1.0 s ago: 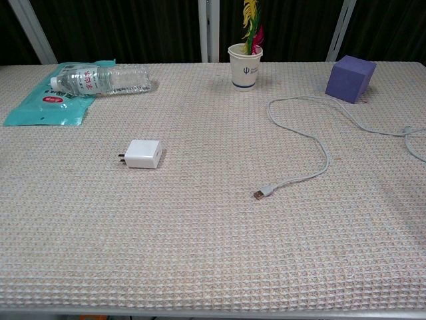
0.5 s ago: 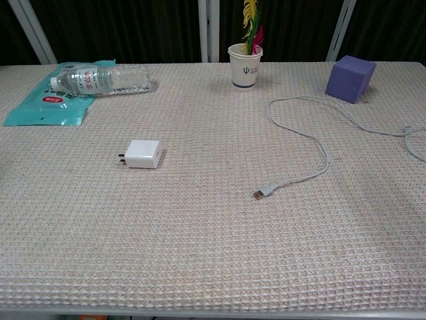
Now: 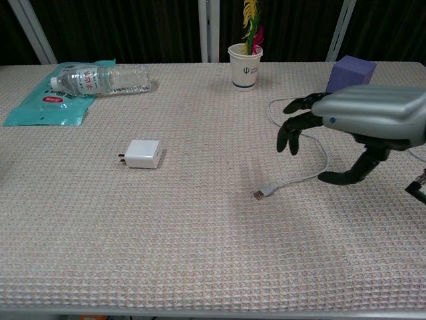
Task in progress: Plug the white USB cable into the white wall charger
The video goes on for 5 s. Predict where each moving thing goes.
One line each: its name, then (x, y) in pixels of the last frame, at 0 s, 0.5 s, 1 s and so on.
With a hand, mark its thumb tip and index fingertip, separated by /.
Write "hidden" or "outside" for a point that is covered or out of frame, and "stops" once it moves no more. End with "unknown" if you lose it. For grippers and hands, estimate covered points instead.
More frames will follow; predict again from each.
white wall charger: (143, 154) (143, 154) (143, 154) (143, 154) (143, 154) (143, 154) (143, 154) (143, 154) (144, 153) (146, 151) (146, 146)
white USB cable: (331, 138) (331, 138) (331, 138) (331, 138) (332, 137) (335, 131) (343, 116) (350, 109) (351, 111) (351, 112) (346, 114)
left robot hand: outside outside outside outside outside outside (20, 122)/(44, 84) (115, 162)/(137, 128) (129, 164)/(141, 139) (132, 161)/(139, 139) (132, 155)/(133, 137)
right robot hand: (319, 177)/(280, 150) (288, 186)/(264, 171) (276, 192)/(261, 183) (275, 195)/(262, 187) (274, 192)/(265, 186) (282, 167)/(273, 160) (310, 102)/(302, 92) (332, 81)/(324, 72) (336, 84)/(330, 74) (336, 89)/(329, 79) (324, 93)/(317, 83)

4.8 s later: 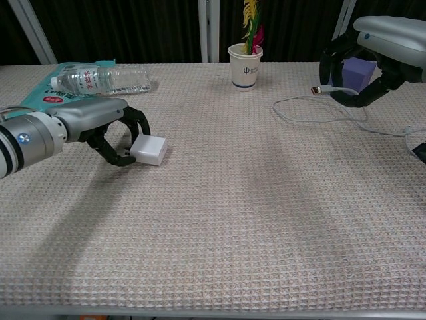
white wall charger: (148, 149) (142, 140) (146, 95) (161, 81) (165, 77) (168, 75) (169, 74) (168, 76) (148, 94) (139, 119) (136, 141)
white USB cable: (349, 114) (341, 114) (327, 114) (310, 110) (307, 109) (305, 108) (304, 108) (302, 109) (296, 117) (293, 124) (291, 129)
left robot hand: (134, 159)/(136, 139) (128, 149)/(128, 133) (135, 106)/(131, 91) (150, 92)/(144, 77) (154, 89)/(148, 73) (157, 86)/(150, 70) (157, 85)/(150, 70) (158, 86)/(148, 71) (138, 104)/(131, 88) (75, 102)/(79, 74) (17, 96)/(31, 57)
right robot hand: (331, 94)/(324, 84) (313, 93)/(306, 83) (268, 95)/(262, 85) (215, 87)/(210, 77) (207, 84)/(203, 74) (200, 82)/(197, 72) (195, 82)/(192, 73) (192, 84)/(189, 75) (228, 96)/(219, 37) (313, 92)/(304, 24) (389, 85)/(381, 20)

